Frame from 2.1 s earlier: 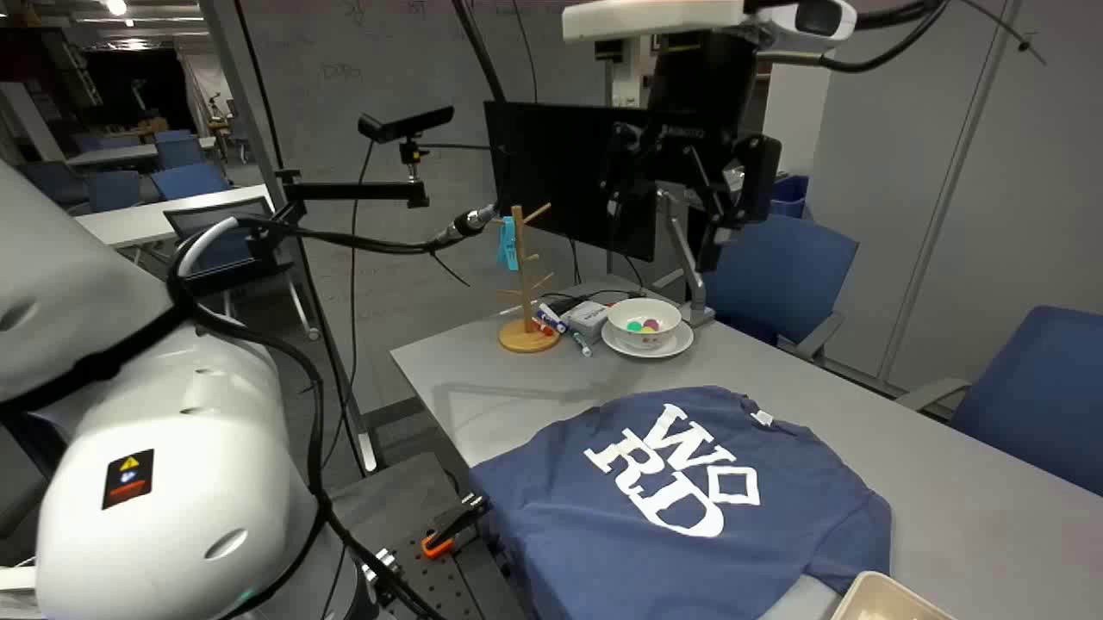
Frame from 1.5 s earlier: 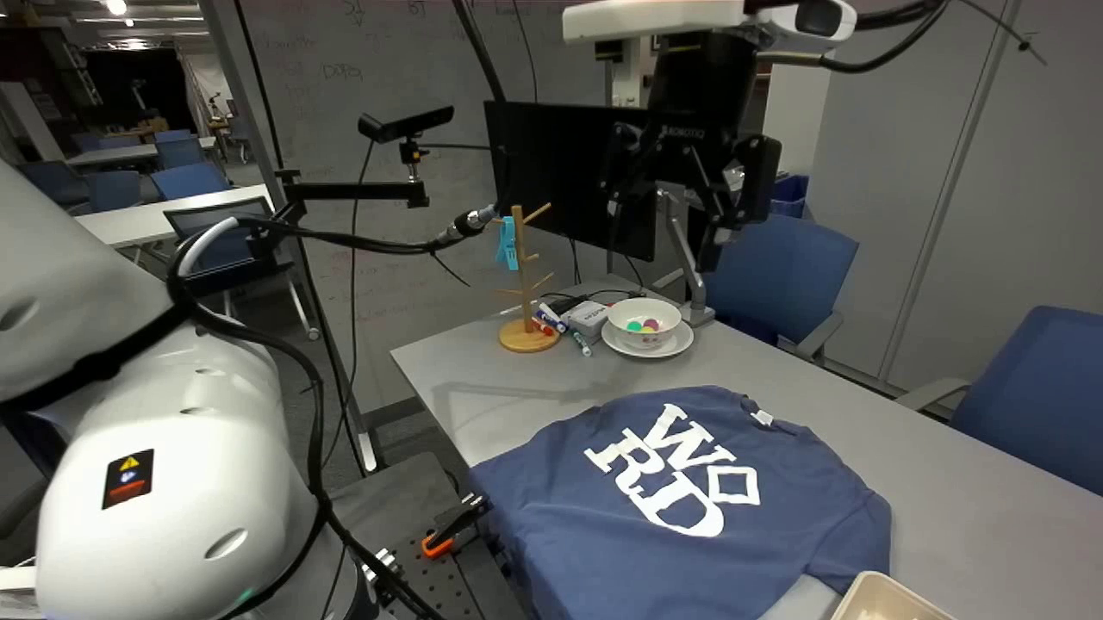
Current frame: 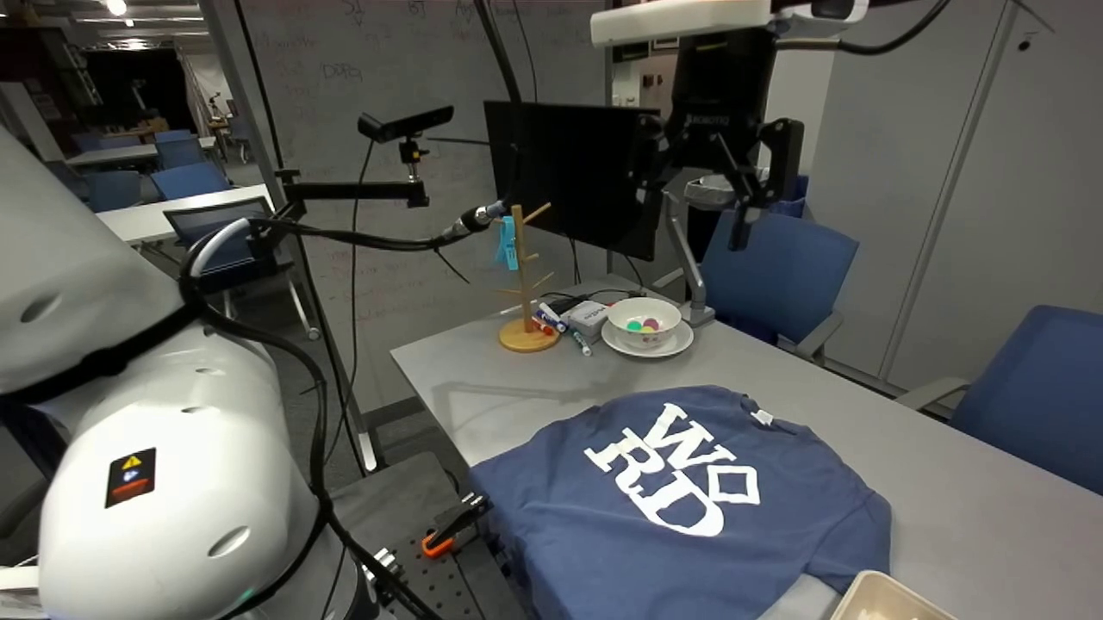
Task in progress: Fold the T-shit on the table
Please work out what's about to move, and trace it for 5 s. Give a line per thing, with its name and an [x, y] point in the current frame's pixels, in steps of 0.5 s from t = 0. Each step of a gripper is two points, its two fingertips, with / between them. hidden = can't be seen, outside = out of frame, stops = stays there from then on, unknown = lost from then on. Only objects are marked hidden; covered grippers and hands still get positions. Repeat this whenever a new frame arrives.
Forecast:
gripper: [739, 250]/[657, 232] [751, 255]/[676, 241] [715, 317]/[661, 296] [696, 342]/[647, 320] [705, 368]/[658, 345] [706, 430]/[664, 402] [708, 440]/[666, 412] [704, 473]/[664, 443] [713, 486]/[675, 457] [741, 476]/[703, 448] [762, 465]/[724, 436]

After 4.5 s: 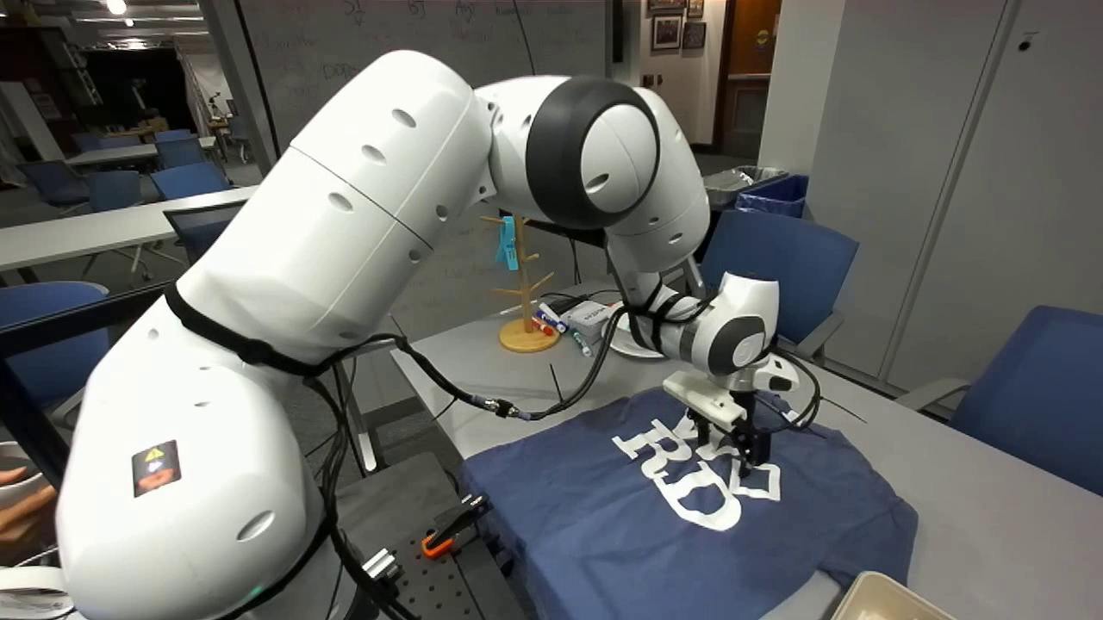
blue T-shirt with white lettering: [683, 506] [686, 504] [689, 501] [689, 501] [689, 501] [690, 501] [693, 499] [698, 495] [707, 493] stops
gripper: [743, 475]/[705, 447] [763, 464]/[725, 436] [768, 460]/[728, 432] [758, 487]/[718, 454] [760, 485]/[722, 452] [772, 462]/[734, 432] [772, 466]/[734, 436] [782, 454]/[746, 426] [797, 450]/[759, 425] [786, 439]/[748, 415] [733, 429]/[697, 406]

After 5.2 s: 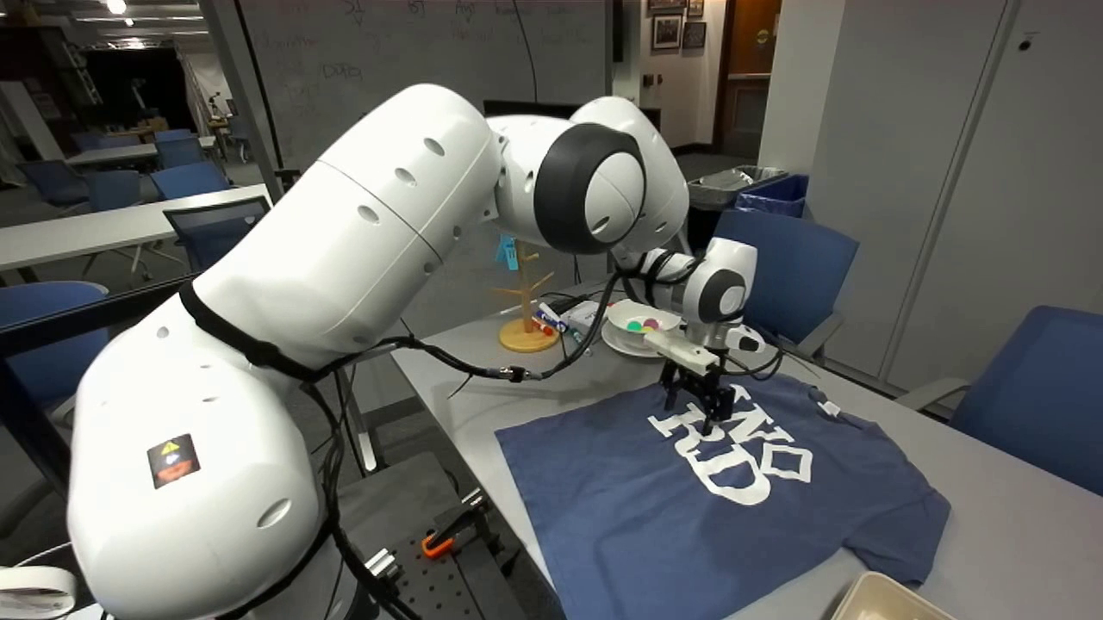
gripper: [708, 435]/[673, 412] [651, 448]/[616, 427] [619, 454]/[580, 433] [620, 455]/[581, 435] [626, 453]/[583, 435] [630, 441]/[584, 428] [627, 441]/[582, 430] [627, 441]/[581, 429] [607, 429]/[562, 424] [563, 434]/[518, 433] [536, 429]/[492, 431]

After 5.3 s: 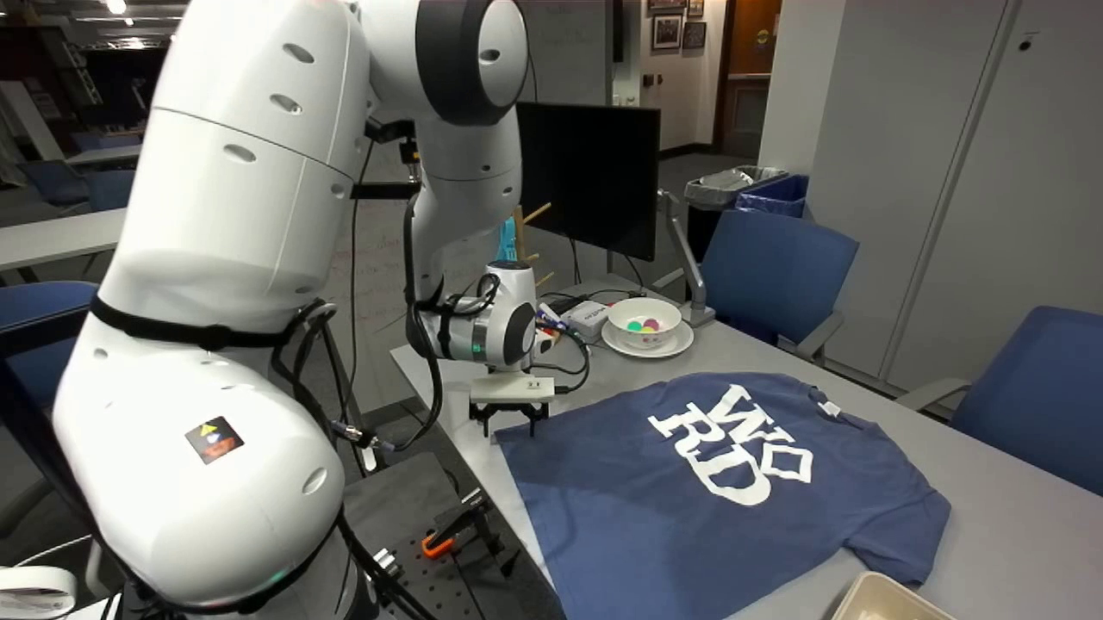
blue T-shirt with white lettering: [708, 493] [704, 493] [699, 493] [700, 492] [712, 491] [726, 480] [738, 467] [752, 463] stops
gripper: [530, 431]/[488, 432] [530, 437]/[501, 437] [515, 438]/[510, 438] [506, 452]/[501, 452] [560, 402]/[555, 402] [635, 330]/[630, 332] [664, 324]/[659, 326] [708, 318]/[703, 320] [721, 319]/[704, 326] [704, 343]/[664, 354] [658, 393]/[613, 395]

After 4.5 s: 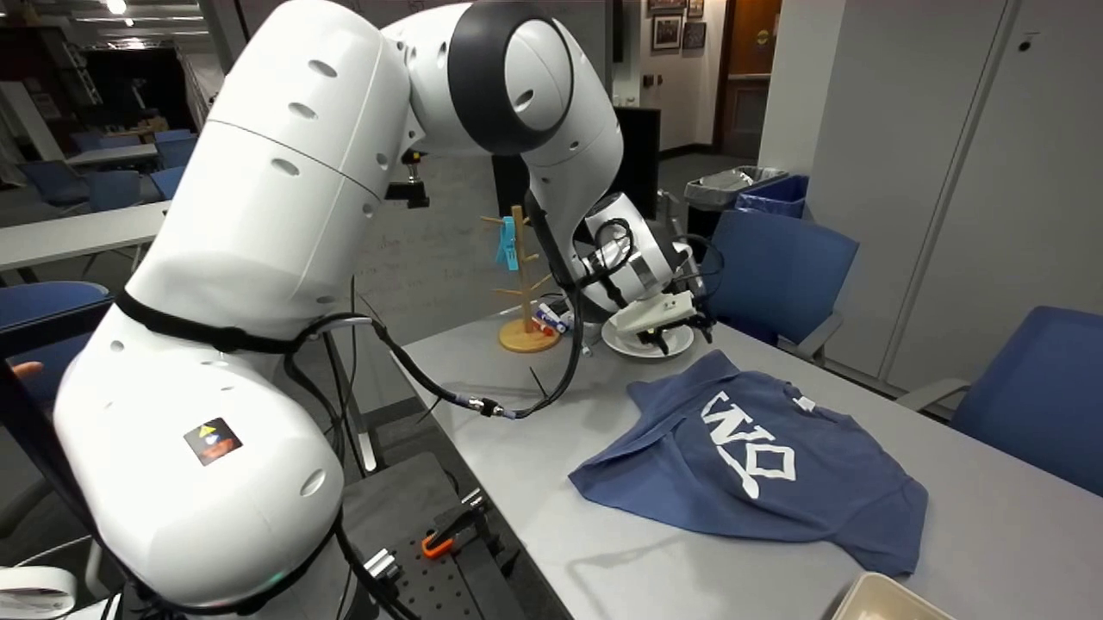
gripper: [707, 340]/[668, 351] [661, 390]/[617, 393] [609, 422]/[562, 419] [601, 427]/[553, 424] [604, 430]/[556, 426] [609, 447]/[560, 441] [609, 462]/[560, 453] [608, 463]/[564, 455] [605, 475]/[564, 467] [597, 478]/[577, 474] [586, 474]/[586, 474]

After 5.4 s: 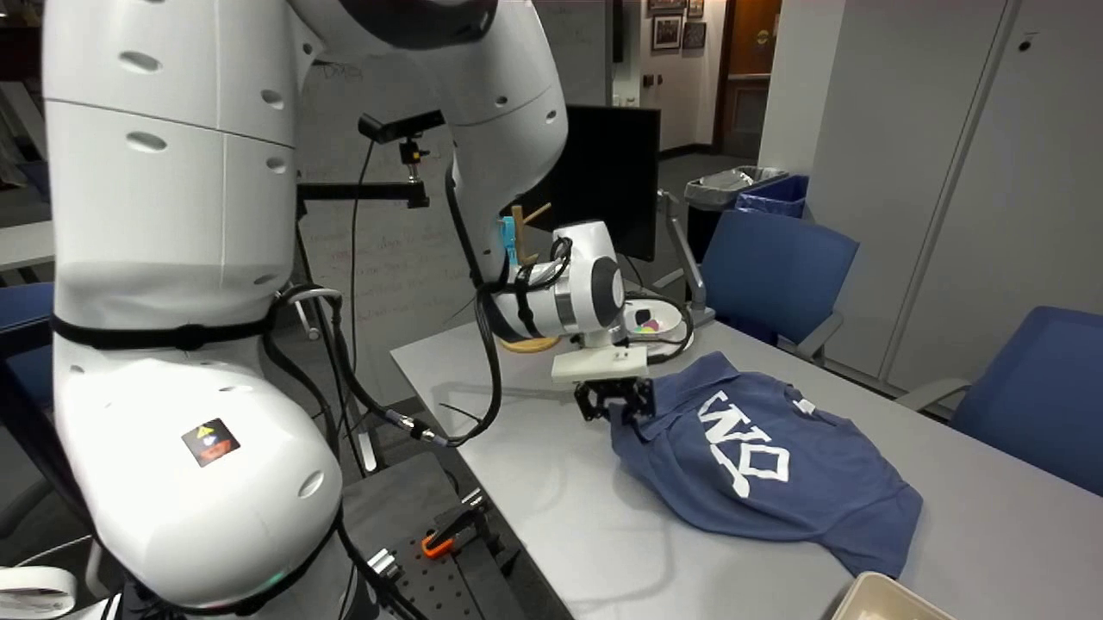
gripper: [623, 430]/[623, 430] [709, 361]/[709, 361] [749, 357]/[749, 357] [743, 362]/[743, 362] [752, 369]/[752, 369] [834, 399]/[834, 399] [853, 394]/[853, 394] [874, 390]/[870, 389] [889, 395]/[877, 383] [858, 388]/[835, 375] [782, 392]/[751, 383]

